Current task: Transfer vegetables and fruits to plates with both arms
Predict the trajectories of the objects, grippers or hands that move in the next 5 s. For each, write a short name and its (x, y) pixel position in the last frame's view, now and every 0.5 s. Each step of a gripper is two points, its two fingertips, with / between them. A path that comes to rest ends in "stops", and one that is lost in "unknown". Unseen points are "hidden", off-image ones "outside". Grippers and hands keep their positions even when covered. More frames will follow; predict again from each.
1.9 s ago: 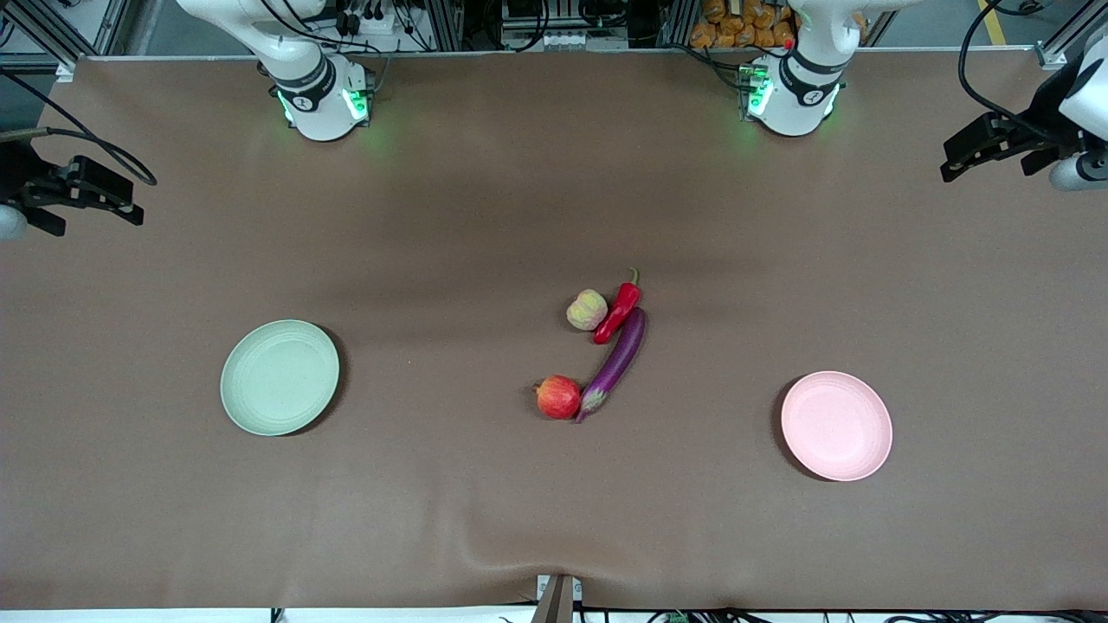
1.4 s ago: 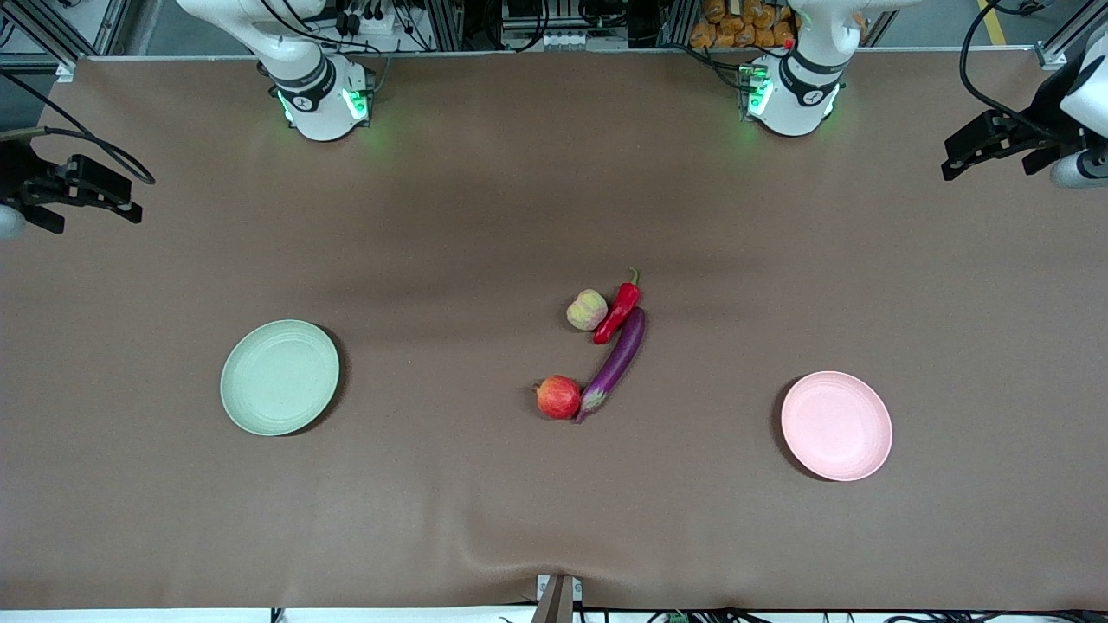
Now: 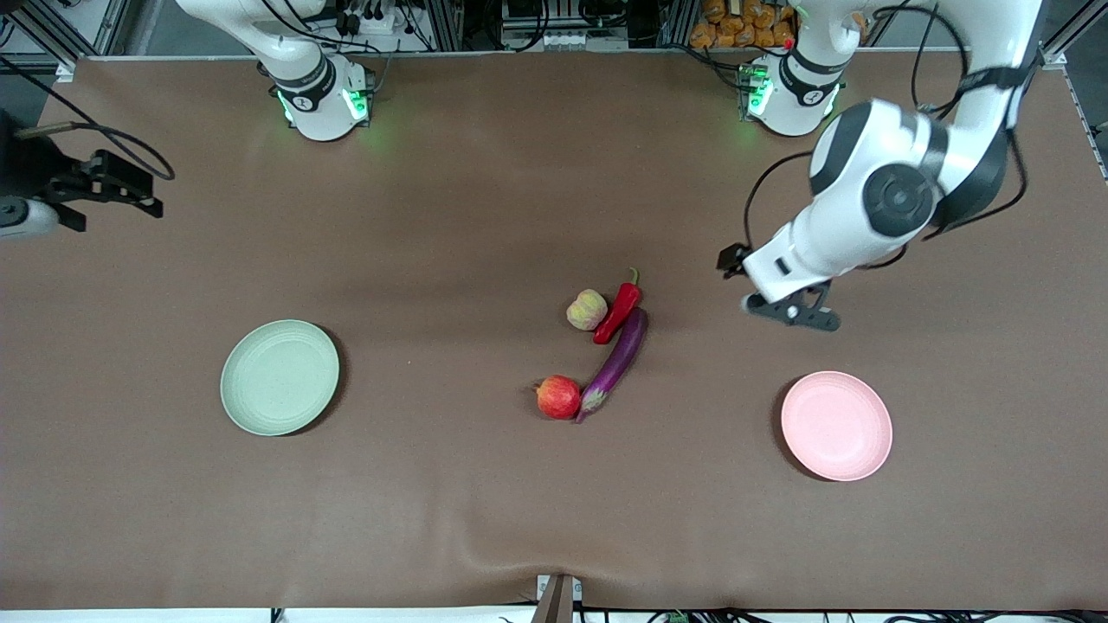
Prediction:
purple eggplant: (616, 362) (616, 362) (616, 362) (617, 364) (626, 367) (692, 368) (833, 363) (876, 386) (862, 401) (862, 404) (845, 405)
robot's left gripper: (726, 276)/(779, 289) (661, 341)/(712, 352) (613, 360)/(659, 374) (603, 363)/(645, 376) (608, 367)/(629, 374) (686, 371)/(706, 376) (824, 368)/(845, 369) (865, 389)/(885, 387) (856, 407)/(874, 405) (856, 408)/(875, 405) (846, 409)/(886, 405)
robot's right gripper: (92, 223)/(162, 210) (134, 208)/(204, 188) (59, 219)/(134, 208) (45, 226)/(121, 216) (51, 230)/(125, 220) (50, 235)/(123, 225) (65, 262)/(135, 252) (119, 308)/(182, 298) (275, 352)/(328, 361) (431, 382)/(474, 406) (496, 397)/(528, 429)

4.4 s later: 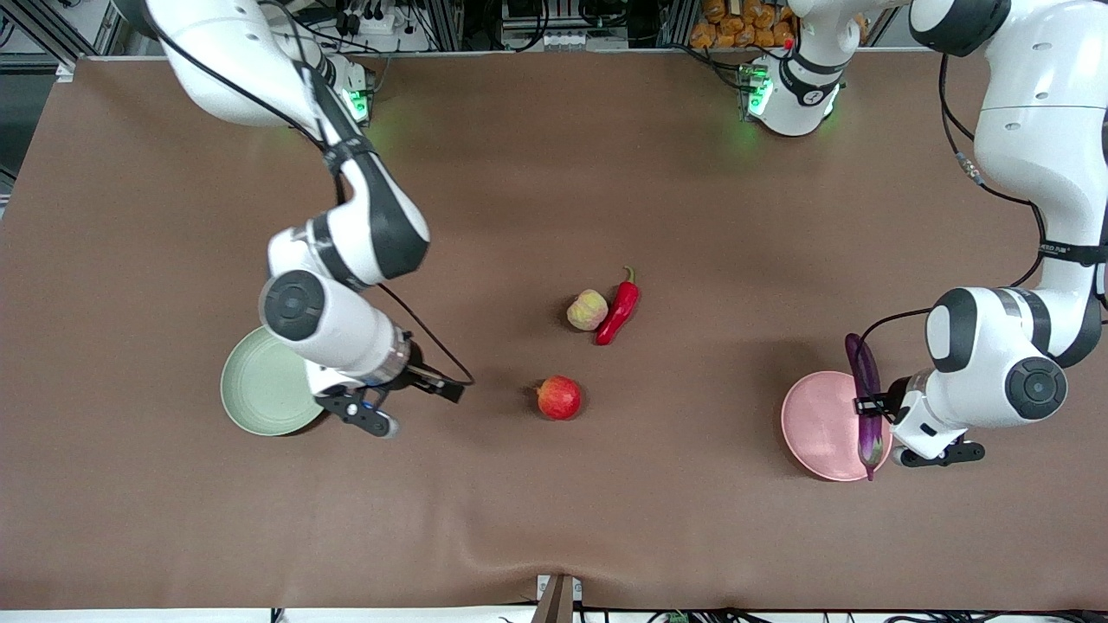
purple eggplant: (866, 403) (851, 405) (831, 405) stops
red chili pepper: (618, 310) (618, 310) (618, 310) (618, 310) (618, 310) (618, 310) (618, 310) (618, 310) (632, 320) (706, 359) (818, 401)
red pomegranate: (557, 398) (557, 398) (557, 398) (557, 398) (557, 398) (487, 396) (416, 394) (342, 383) (286, 361) (288, 347) (291, 348)
robot's left gripper: (858, 408)/(876, 406) (849, 408)/(881, 404) (813, 401)/(857, 393) (727, 356)/(773, 353) (643, 314)/(689, 325) (612, 294)/(654, 308) (604, 285)/(642, 299) (609, 291)/(642, 304) (617, 299)/(634, 305) (706, 346)/(725, 348) (804, 381)/(823, 377)
robot's right gripper: (411, 374)/(456, 395) (489, 397)/(523, 427) (518, 385)/(546, 420) (533, 385)/(556, 422) (542, 378)/(565, 413) (538, 388)/(557, 419) (440, 392)/(464, 427) (294, 377)/(331, 397) (261, 356)/(299, 364) (265, 343)/(301, 352) (281, 358)/(326, 366)

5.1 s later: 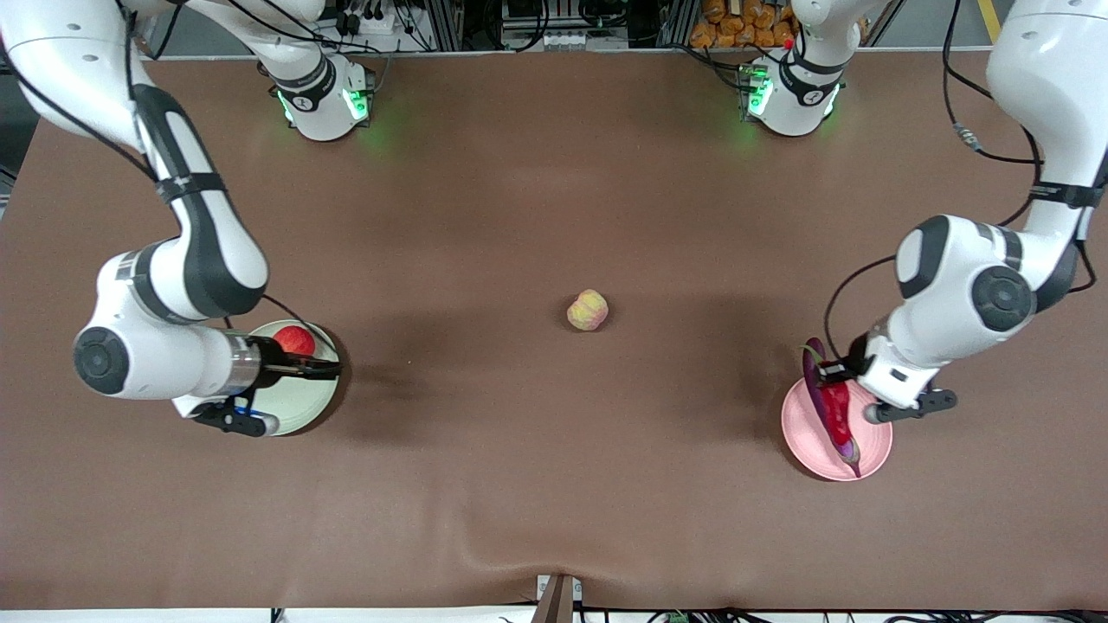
red chili pepper: (833, 407) (873, 429) (879, 425) (871, 419) stops
pale yellow-green peach: (587, 310) (587, 310) (587, 310) (587, 310) (565, 327) (503, 349) (393, 370) (300, 388) stops
robot's left gripper: (816, 384)/(835, 379) (858, 415)/(874, 408) (863, 412)/(879, 404) (869, 414)/(908, 395) (1019, 352)/(1085, 335) (1047, 282)/outside (1014, 253)/(1086, 238) (1006, 237)/(1078, 222) (1001, 237)/(1073, 222) (1001, 234)/(1073, 220) (993, 225)/(1066, 210)
robot's right gripper: (294, 358)/(339, 368) (420, 351)/(459, 377) (519, 338)/(552, 369) (562, 304)/(596, 333) (570, 307)/(592, 328) (476, 353)/(500, 376) (337, 394)/(365, 411) (281, 389)/(311, 401) (283, 386)/(319, 400) (234, 381)/(281, 398) (172, 308)/(235, 323)

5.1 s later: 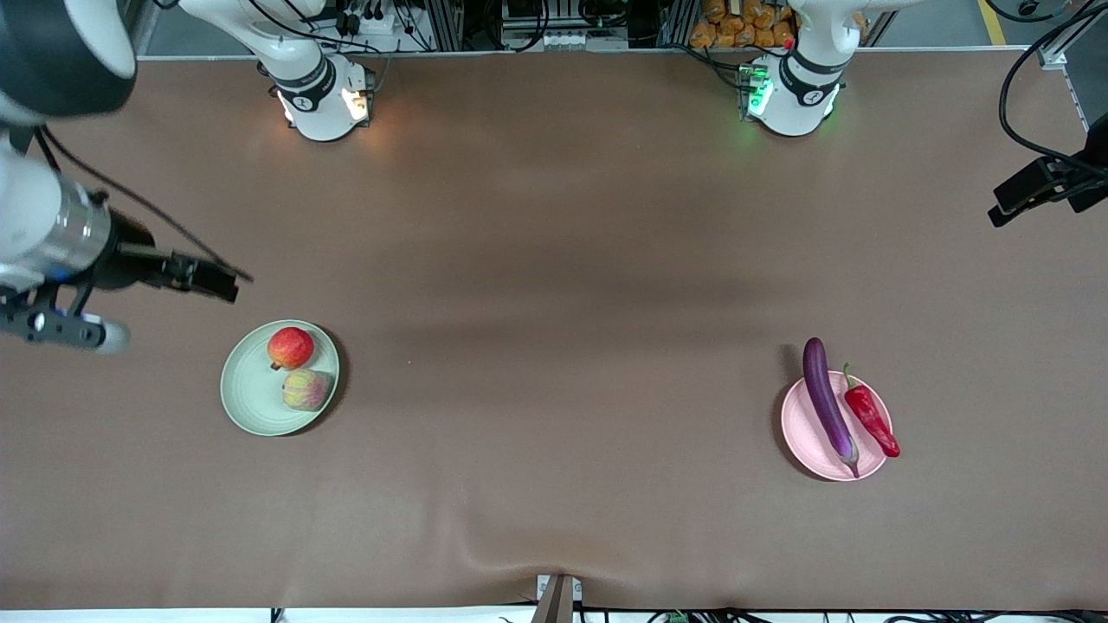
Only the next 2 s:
robot's right gripper: (166, 280)/(233, 293) (110, 232)/(183, 238) (126, 221)/(195, 221) (127, 226)/(195, 225) (115, 204)/(189, 200)

